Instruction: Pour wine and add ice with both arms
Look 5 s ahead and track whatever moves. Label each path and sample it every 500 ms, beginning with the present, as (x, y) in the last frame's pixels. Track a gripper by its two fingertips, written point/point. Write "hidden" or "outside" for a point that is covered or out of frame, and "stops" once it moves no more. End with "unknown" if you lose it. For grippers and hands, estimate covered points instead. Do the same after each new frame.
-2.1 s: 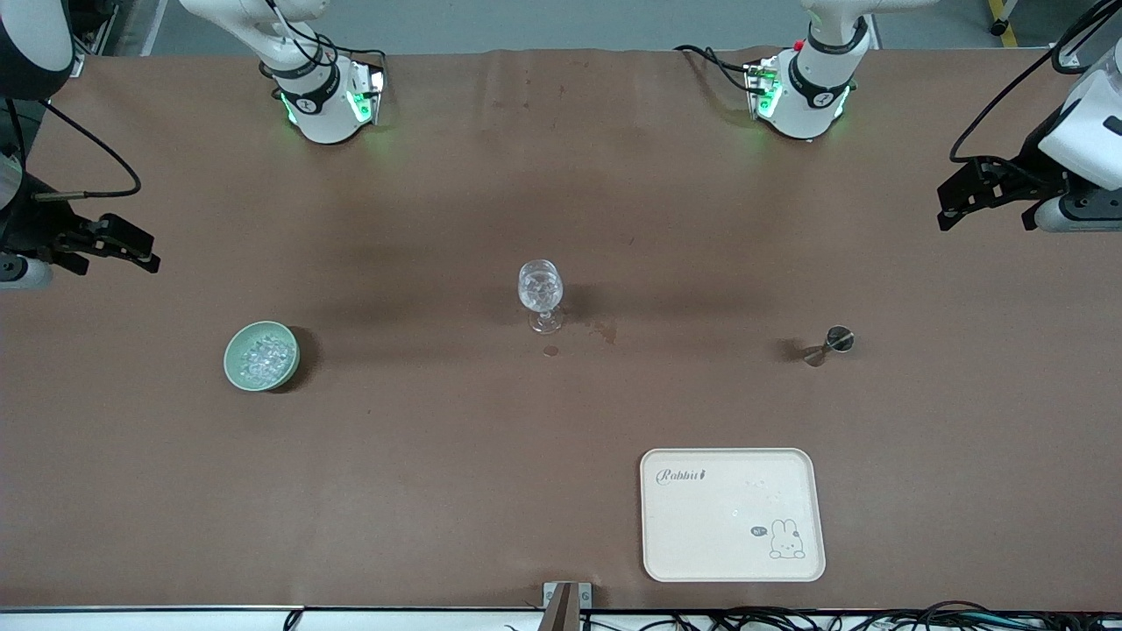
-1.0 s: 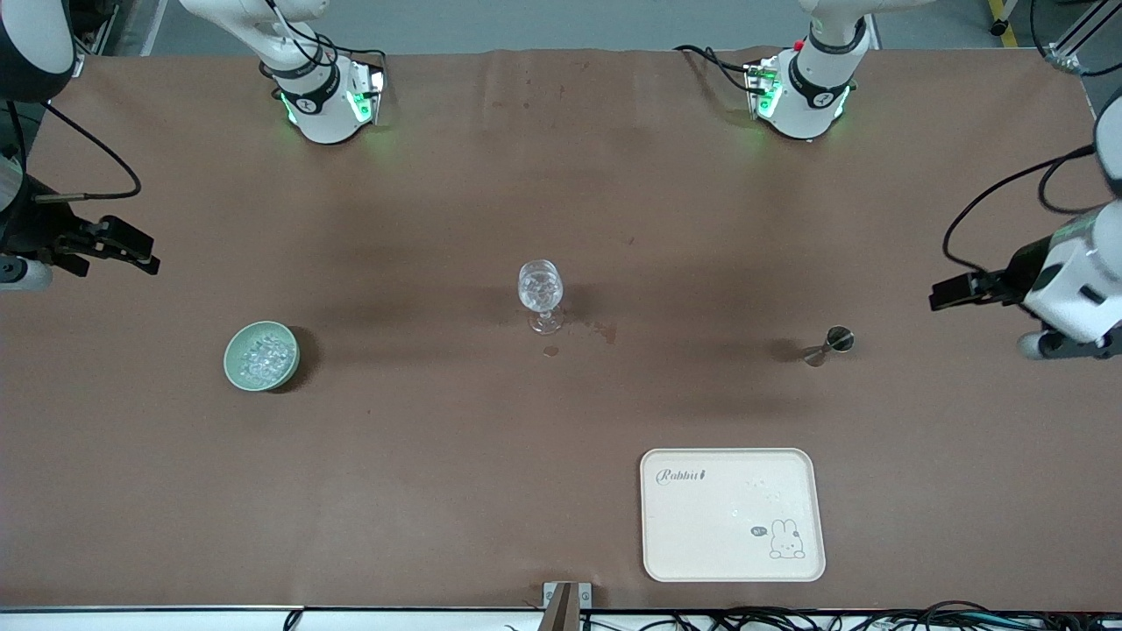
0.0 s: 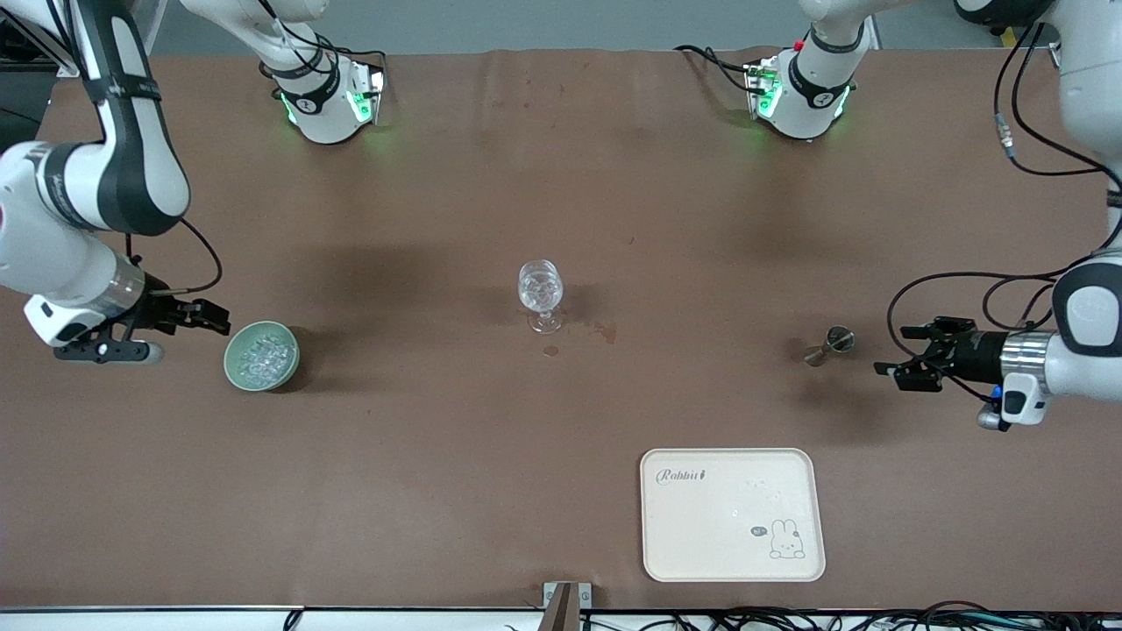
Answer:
small metal jigger: (831, 345) (831, 345) (831, 345) (831, 345) (831, 345) (829, 347) (826, 350) (809, 352) (772, 350) (739, 343) (713, 337)
robot's left gripper: (876, 367)/(900, 334) (844, 381)/(857, 343) (825, 378)/(833, 341) (815, 363)/(822, 334) (818, 359)/(823, 334) (815, 355)/(818, 338) (814, 352)/(816, 342) (800, 358)/(802, 349) (756, 359)/(759, 348) (725, 350)/(727, 338) (699, 347)/(702, 334)
robot's right gripper: (174, 329)/(224, 329) (203, 347)/(249, 348) (227, 356)/(263, 356) (240, 357)/(270, 357) (245, 357)/(272, 357) (255, 357)/(267, 357) (240, 355)/(251, 355) (277, 329)/(290, 330) (419, 287)/(433, 287) (504, 255)/(517, 256) (529, 263)/(542, 264)

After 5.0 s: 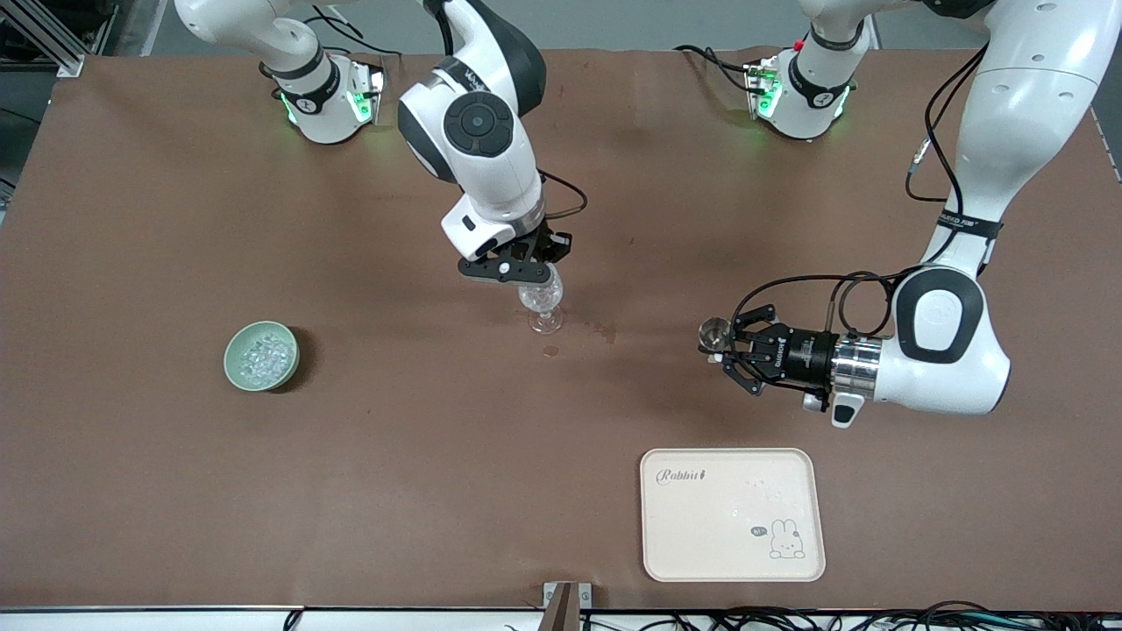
small metal jigger: (712, 337) (664, 332) (613, 310) (582, 288) (565, 272) (557, 264) (553, 263) stops
robot's left gripper: (698, 347)/(701, 335) (654, 343)/(657, 331) (615, 320)/(618, 308) (594, 298)/(597, 286) (583, 283)/(585, 271) (576, 275)/(578, 263) (572, 274)/(574, 262) (575, 277)/(577, 265) stops
robot's right gripper: (529, 263)/(542, 264) (461, 284)/(474, 286) (384, 269)/(398, 271) (382, 265)/(396, 266) (381, 264)/(395, 265) (381, 263)/(394, 264) stops

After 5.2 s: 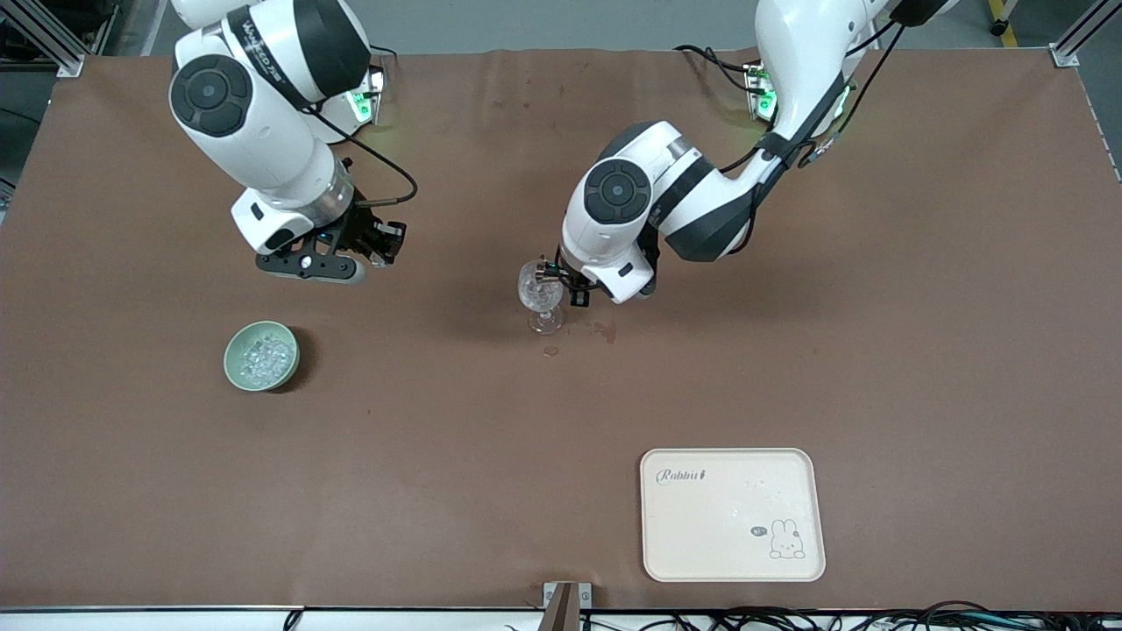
small metal jigger: (550, 272) (558, 278) (598, 312) (694, 397) (760, 460) (789, 488) (783, 485) (775, 478) stops
robot's left gripper: (573, 283)/(574, 271) (569, 285)/(571, 273) (601, 321)/(603, 308) (699, 414)/(697, 400) (756, 482)/(751, 468) (787, 505)/(781, 493) (771, 497)/(765, 485) (765, 492)/(759, 481) (782, 507)/(762, 465) (845, 480)/(838, 430) (888, 440)/(907, 396)
robot's right gripper: (377, 256)/(390, 257) (379, 255)/(393, 256) (455, 245)/(469, 247) (516, 263)/(529, 264) (526, 270)/(539, 272) (515, 269)/(551, 273) (474, 290)/(518, 297) (248, 315)/(306, 327) (99, 284)/(160, 301) (30, 241)/(102, 257) (37, 225)/(110, 236)

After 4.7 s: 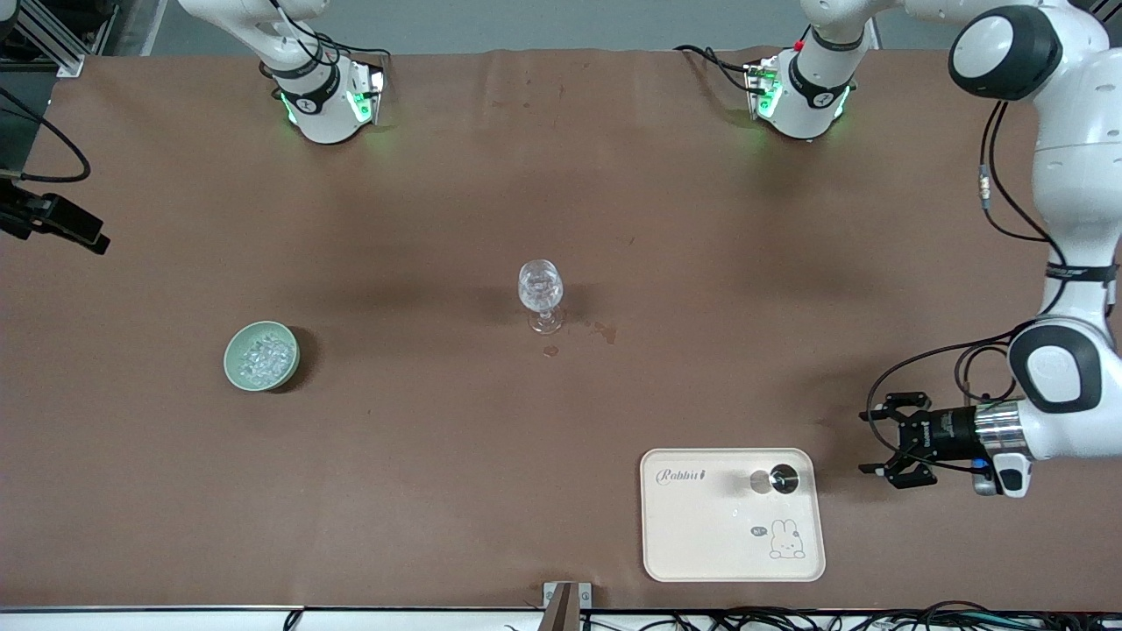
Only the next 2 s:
robot's left gripper: (862, 467)/(863, 418) (893, 421)/(925, 382) (937, 365)/(997, 346) (963, 280)/(1037, 271) (952, 215)/(1024, 205)
robot's right gripper: (33, 233)/(104, 247) (36, 225)/(110, 232) (49, 228)/(125, 229) stops

